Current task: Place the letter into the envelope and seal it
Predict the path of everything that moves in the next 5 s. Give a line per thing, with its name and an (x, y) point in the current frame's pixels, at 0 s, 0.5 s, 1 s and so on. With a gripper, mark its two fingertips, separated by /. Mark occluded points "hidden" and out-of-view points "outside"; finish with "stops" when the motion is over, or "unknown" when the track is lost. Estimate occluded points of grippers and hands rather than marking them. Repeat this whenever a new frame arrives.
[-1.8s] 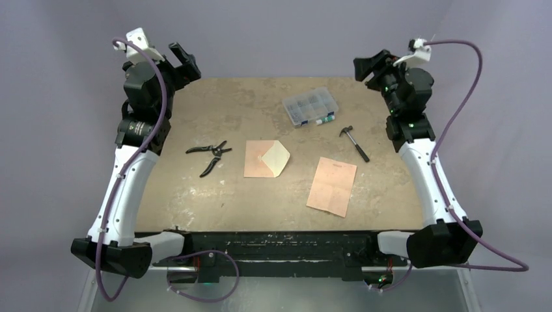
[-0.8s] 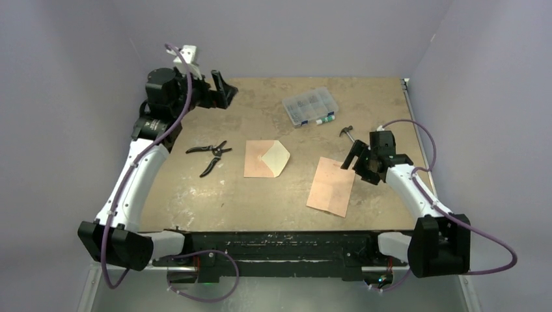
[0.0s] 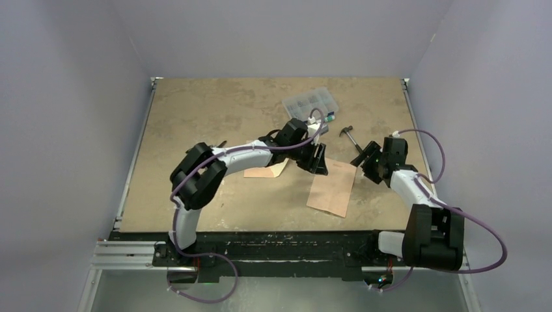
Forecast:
peach and cream letter sheet: (332, 186) (331, 185) (326, 180) (314, 170) (312, 168) (313, 168) (313, 169) (315, 161) (320, 125) (326, 89) (325, 70)
robot's left gripper: (320, 169)/(328, 173) (325, 167)/(330, 168) (323, 162)/(326, 163) (305, 151)/(313, 151) (311, 153)/(315, 154) (301, 167)/(305, 167) (301, 167)/(305, 167) (299, 161)/(307, 159) (289, 103)/(304, 100) (297, 89)/(307, 82) (308, 78)/(301, 58)
robot's right gripper: (352, 162)/(364, 173) (347, 166)/(357, 178) (342, 166)/(350, 175) (336, 166)/(343, 173) (332, 175)/(340, 183) (321, 178)/(329, 186) (316, 181)/(323, 188) (324, 183)/(324, 183) (326, 129)/(326, 129) (326, 107)/(326, 107) (327, 87)/(327, 87)

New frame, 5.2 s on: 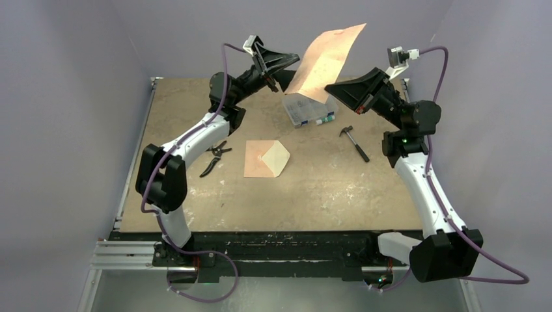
peach and cream letter sheet: (323, 64) (309, 68) (303, 72) (303, 64) (302, 68) (299, 80) (299, 79) (298, 75) (294, 77) (296, 78) (299, 72)
robot's left gripper: (307, 71)/(298, 56) (283, 51)/(282, 49) (291, 61)/(290, 58) (292, 69)/(292, 69) (292, 72)/(293, 72) (293, 71)/(293, 71) (294, 67)/(294, 67) (291, 62)/(291, 62) (288, 64)/(288, 64) (288, 63)/(288, 63) (283, 71)/(285, 69)
robot's right gripper: (326, 85)/(326, 85) (326, 86)/(326, 86) (323, 87)/(323, 87) (320, 89)/(326, 82) (321, 61)/(326, 57) (320, 91)/(319, 76) (325, 58)/(336, 56) (320, 68)/(326, 70) (318, 74)/(317, 72) (316, 66)/(315, 67) (320, 58)/(320, 58)

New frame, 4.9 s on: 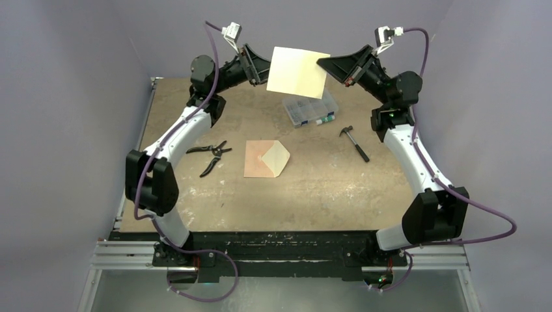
peach and cream letter sheet: (298, 72) (308, 70) (298, 77) (298, 82) (293, 84) (294, 87) (294, 78) stops
robot's left gripper: (286, 69)/(287, 67) (242, 79)/(251, 76) (279, 68)/(288, 71) (287, 70)/(291, 73) (290, 75)/(291, 76) (290, 81)/(291, 81) (289, 71)/(290, 71) (289, 67)/(289, 67) (284, 59)/(285, 60) stops
robot's right gripper: (319, 60)/(319, 60) (323, 57)/(323, 57) (311, 64)/(311, 64) (301, 68)/(301, 68) (297, 69)/(297, 69) (298, 65)/(302, 65) (303, 72)/(310, 72) (302, 77)/(303, 77) (300, 81)/(300, 81) (294, 90)/(294, 87) (288, 90)/(288, 90)

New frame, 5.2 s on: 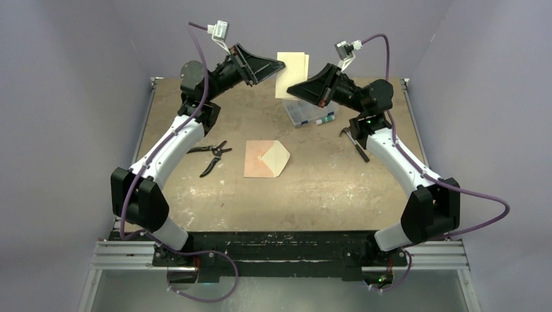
peach and cream letter sheet: (292, 76) (292, 79) (290, 92) (286, 113) (282, 134) (280, 148) (279, 154) (279, 157) (279, 151) stops
robot's left gripper: (282, 62)/(283, 62) (284, 70)/(284, 70) (283, 71)/(283, 71) (259, 81)/(269, 78) (243, 142)/(247, 140) (241, 161)/(245, 160) (240, 161)/(244, 159) (246, 160)/(248, 160) (246, 155)/(247, 155) (242, 175)/(247, 174) (243, 175)/(248, 174)
robot's right gripper: (288, 88)/(288, 88) (290, 87)/(290, 85) (295, 82)/(295, 82) (297, 87)/(297, 87) (282, 136)/(282, 136) (285, 150)/(285, 150) (282, 153)/(282, 153) (283, 156)/(283, 156) (282, 147)/(282, 147) (282, 151)/(282, 151) (283, 163)/(283, 163)

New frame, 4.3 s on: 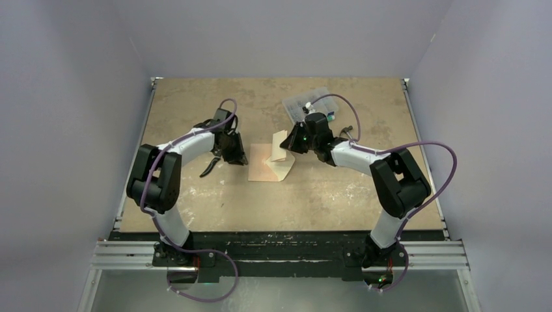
peach and cream letter sheet: (279, 146) (280, 147) (281, 149) (284, 157) (282, 168) (282, 168) (277, 166) (278, 167) (280, 170) stops
robot's left gripper: (244, 163)/(247, 162) (243, 176)/(248, 174) (243, 175)/(248, 173) (247, 174)/(251, 173) (252, 175)/(254, 173) (249, 172)/(253, 170) (258, 148)/(261, 147) (260, 151)/(261, 151) stops
robot's right gripper: (281, 145)/(281, 145) (283, 162)/(283, 162) (283, 151)/(283, 151) (290, 154)/(290, 154) (285, 166)/(285, 166) (284, 167)/(284, 167) (280, 165)/(280, 165) (281, 166)/(281, 166) (284, 170)/(284, 170) (286, 174)/(286, 174) (285, 175)/(285, 175)

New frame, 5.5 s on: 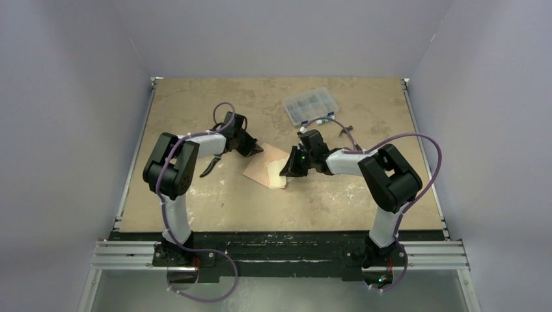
peach envelope with cream flap: (268, 166) (271, 167) (275, 169) stops
robot's left gripper: (261, 152)/(261, 151) (260, 154)/(261, 153) (260, 159)/(266, 154) (246, 166)/(260, 161) (257, 166)/(264, 163) (255, 165)/(264, 162) (247, 164)/(256, 162) (254, 164)/(258, 163) (262, 161)/(263, 161) (262, 167)/(263, 167) (262, 167)/(263, 167)
robot's right gripper: (281, 174)/(281, 174) (281, 170)/(281, 170) (281, 168)/(281, 168) (279, 165)/(279, 165) (274, 164)/(274, 164) (273, 164)/(273, 164) (268, 161)/(278, 164) (273, 162)/(279, 164) (273, 161)/(278, 163) (270, 160)/(279, 163) (277, 163)/(282, 164)

